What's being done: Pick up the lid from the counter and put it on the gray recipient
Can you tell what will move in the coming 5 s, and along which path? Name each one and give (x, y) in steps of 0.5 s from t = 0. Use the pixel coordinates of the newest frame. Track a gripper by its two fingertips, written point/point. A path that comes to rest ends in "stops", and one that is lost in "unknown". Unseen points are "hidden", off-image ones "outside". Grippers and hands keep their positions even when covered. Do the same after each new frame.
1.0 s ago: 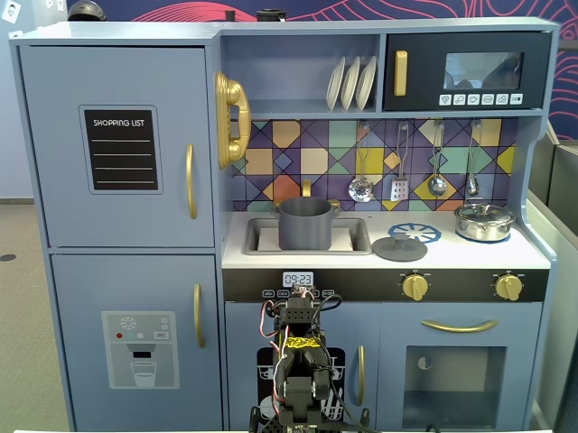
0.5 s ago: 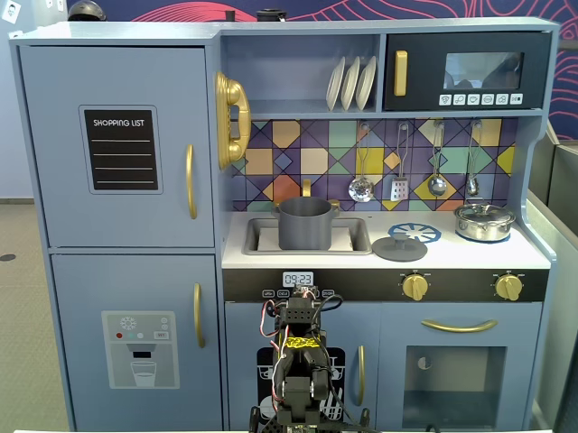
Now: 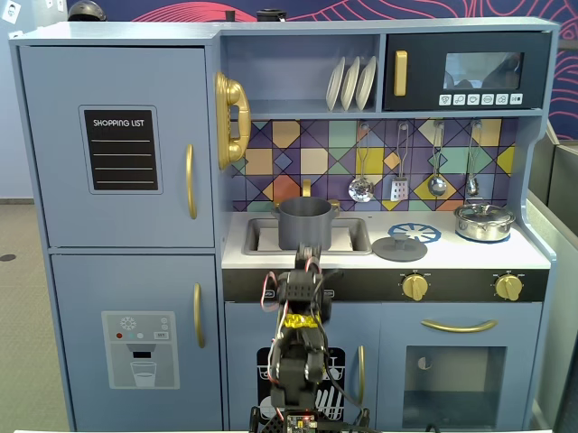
gray pot lid: (399, 247) (399, 247) (399, 247) (400, 247) (401, 246) (403, 245) (389, 207) (318, 189) (310, 198) (306, 203) (305, 204)
black robot gripper: (304, 278)/(312, 278) (358, 243)/(375, 249) (374, 242)/(394, 244) (384, 241)/(403, 241) (390, 240)/(405, 241) (396, 238)/(407, 240) (384, 197)/(395, 199) (313, 179)/(323, 180) (305, 188)/(315, 189) (301, 194)/(311, 194) (298, 194)/(316, 195)

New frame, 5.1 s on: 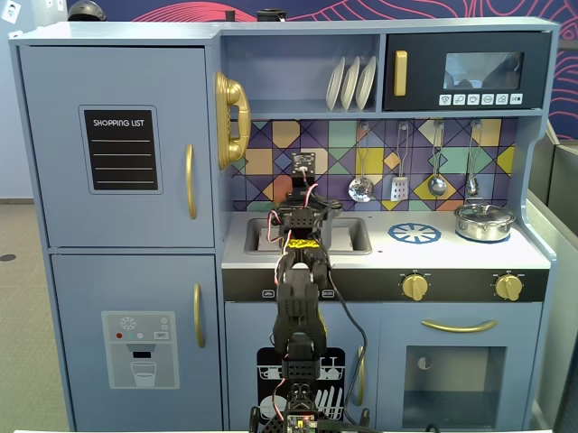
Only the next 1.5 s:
black robot gripper: (297, 194)/(317, 195) (298, 242)/(313, 243) (298, 282)/(310, 282) (299, 309)/(307, 309)

